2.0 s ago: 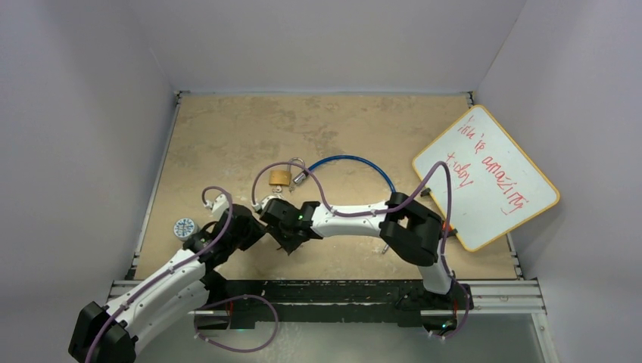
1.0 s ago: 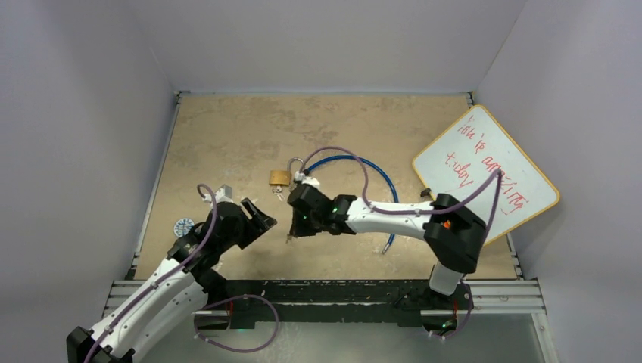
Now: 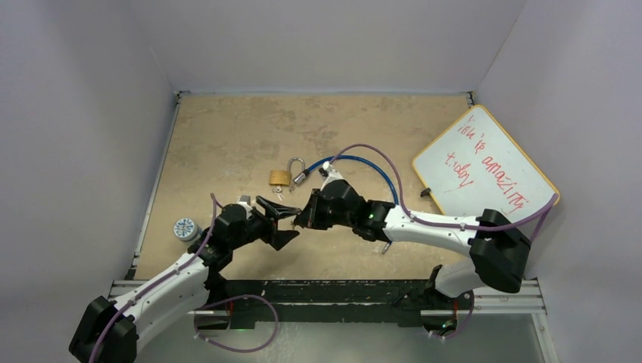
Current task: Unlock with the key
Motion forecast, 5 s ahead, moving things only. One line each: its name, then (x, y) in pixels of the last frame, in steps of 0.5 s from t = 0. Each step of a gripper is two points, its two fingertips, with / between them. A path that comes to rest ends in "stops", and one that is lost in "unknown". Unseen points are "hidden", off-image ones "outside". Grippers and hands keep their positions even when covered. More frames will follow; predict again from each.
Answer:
small silver keys on a ring: (296, 222) (291, 226) (282, 209) (283, 206) (284, 203) (288, 202) hidden hidden hidden hidden hidden
robot's left gripper: (298, 231)/(299, 210) (296, 218)/(296, 216) (284, 191)/(285, 190) (284, 168)/(285, 169) (293, 175)/(294, 177) (297, 186)/(298, 188) stops
robot's right gripper: (295, 221)/(295, 221) (290, 225)/(290, 225) (290, 229)/(303, 226) (284, 210)/(292, 216) (287, 193)/(288, 211) (287, 196)/(287, 205) (282, 198)/(282, 206) (279, 200)/(279, 201) (277, 199)/(277, 203) (275, 199)/(275, 202) (281, 198)/(281, 209)

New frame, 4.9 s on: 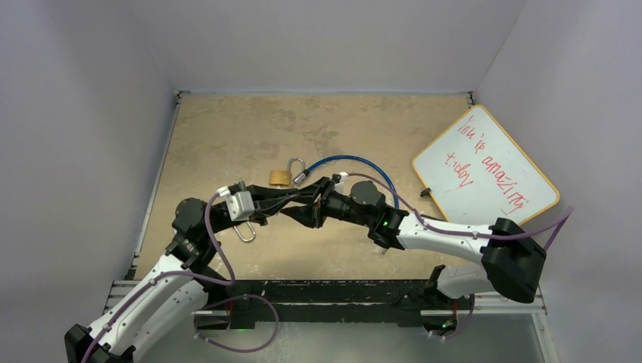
small silver keys on a ring: hidden hidden (285, 198) (284, 199) (276, 205) (290, 204) (297, 201) (296, 200) (296, 200) (297, 209) (299, 220)
robot's left gripper: (299, 190)/(300, 192) (300, 186)/(301, 188) (297, 182)/(298, 183) (298, 179)/(299, 181) (298, 177)/(299, 178) (288, 171)/(301, 176) (282, 204)/(291, 202) (292, 204)/(296, 202) (294, 202)/(295, 201) (295, 206)/(296, 207) (298, 224)/(298, 225)
robot's right gripper: (281, 197)/(281, 210) (300, 194)/(303, 211) (291, 209)/(296, 191) (279, 210)/(281, 196) (276, 202)/(276, 201) (288, 200)/(288, 200) (300, 199)/(300, 199) (298, 196)/(298, 196) (297, 197)/(297, 197) (311, 208)/(311, 208) (300, 221)/(302, 210)

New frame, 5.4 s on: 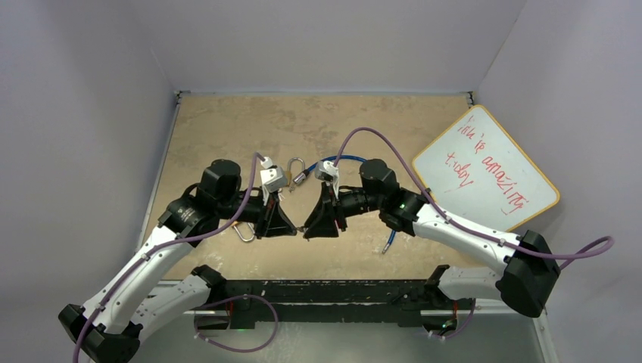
brass padlock with long shackle: (241, 224) (241, 224) (241, 224) (241, 224) (241, 224) (241, 224) (247, 221) (272, 223) (290, 228) (296, 229) (297, 222)
small silver keys on a ring: (301, 230) (303, 235) (304, 238) (307, 238) (312, 237) (311, 237) (310, 238) (317, 234) (333, 232) (341, 232) (342, 233)
robot's left gripper: (297, 230)/(297, 231) (297, 231)/(297, 232) (298, 231)/(298, 233) (290, 210)/(299, 224) (243, 215)/(267, 204) (230, 217)/(248, 206) (249, 228)/(256, 225) (281, 223)/(283, 223) (288, 234)/(307, 240) (307, 241)/(321, 245) (291, 221)/(311, 217)
robot's right gripper: (304, 234)/(304, 225) (303, 231)/(302, 225) (300, 230)/(300, 230) (304, 229)/(304, 229) (313, 231)/(313, 231) (310, 232)/(310, 232) (309, 232)/(309, 232) (315, 230)/(315, 230) (338, 226)/(338, 226) (343, 226)/(343, 226) (344, 228)/(344, 228)

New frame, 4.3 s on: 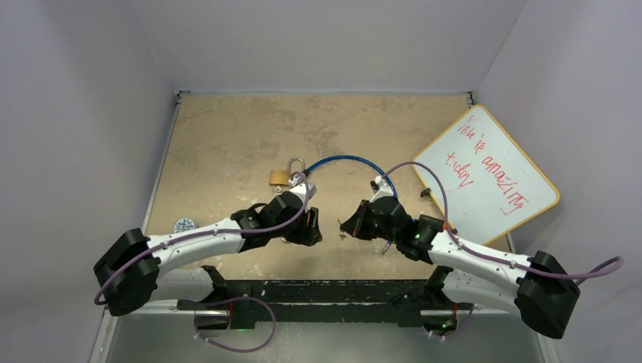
brass padlock with long shackle: (296, 232) (297, 224) (297, 217) (298, 212) (298, 212) (298, 212) (298, 212) (296, 225) (294, 234) stops
small silver keys on a ring: (341, 232) (341, 232) (342, 233) (342, 234) (341, 235) (340, 235) (336, 238) (322, 246) (313, 252) stops
robot's left gripper: (308, 233)/(321, 237) (298, 234)/(317, 233) (286, 212)/(308, 207) (285, 212)/(310, 204) (286, 220)/(310, 211) (290, 220)/(310, 213) (293, 219)/(308, 212) (288, 236)/(304, 229) (296, 244)/(311, 235) stops
robot's right gripper: (342, 226)/(342, 226) (344, 227)/(344, 227) (344, 229)/(344, 229) (342, 229)/(342, 229) (342, 230)/(342, 230) (341, 230)/(341, 230) (337, 234)/(337, 234) (317, 240)/(317, 240) (309, 246)/(309, 246) stops

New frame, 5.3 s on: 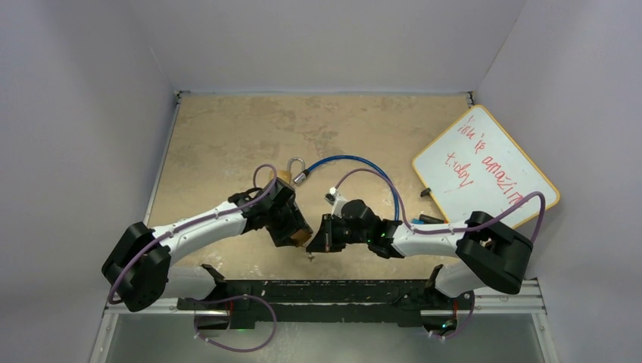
small silver keys on a ring: (309, 254) (309, 253) (310, 252) (311, 252) (311, 252) (311, 251) (309, 248) (307, 243) (306, 242) (304, 242) (303, 234)
robot's right gripper: (307, 248)/(307, 248) (308, 244)/(308, 244) (308, 244)/(308, 244) (310, 245)/(310, 245) (310, 246)/(310, 246) (311, 244)/(311, 244) (308, 242)/(308, 242) (305, 237)/(305, 237) (304, 236)/(304, 236) (303, 235)/(303, 235) (302, 230)/(302, 230)

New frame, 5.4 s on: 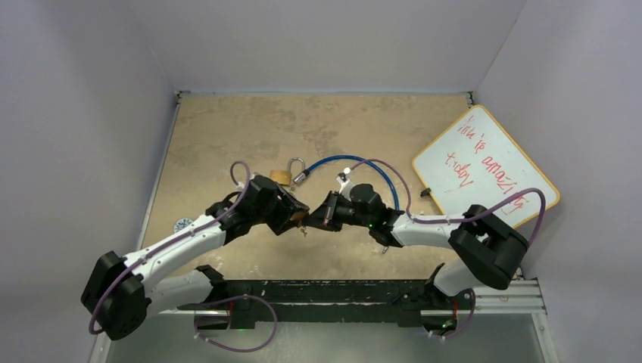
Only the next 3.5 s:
brass padlock with long shackle: (293, 214) (295, 205) (283, 202) (258, 217) (258, 209) stops
small silver keys on a ring: (303, 229) (303, 216) (291, 212) (260, 235) (265, 227) stops
robot's left gripper: (297, 222)/(307, 208) (300, 206)/(308, 195) (281, 205)/(295, 199) (248, 225)/(265, 219) (251, 213)/(268, 209) (249, 205)/(276, 200) (221, 163)/(253, 160) (137, 183)/(177, 177)
robot's right gripper: (301, 222)/(301, 222) (302, 210)/(302, 210) (319, 216)/(327, 222) (334, 219)/(350, 224) (334, 218)/(350, 223) (341, 213)/(358, 218) (377, 180)/(405, 187) (459, 160)/(491, 175)

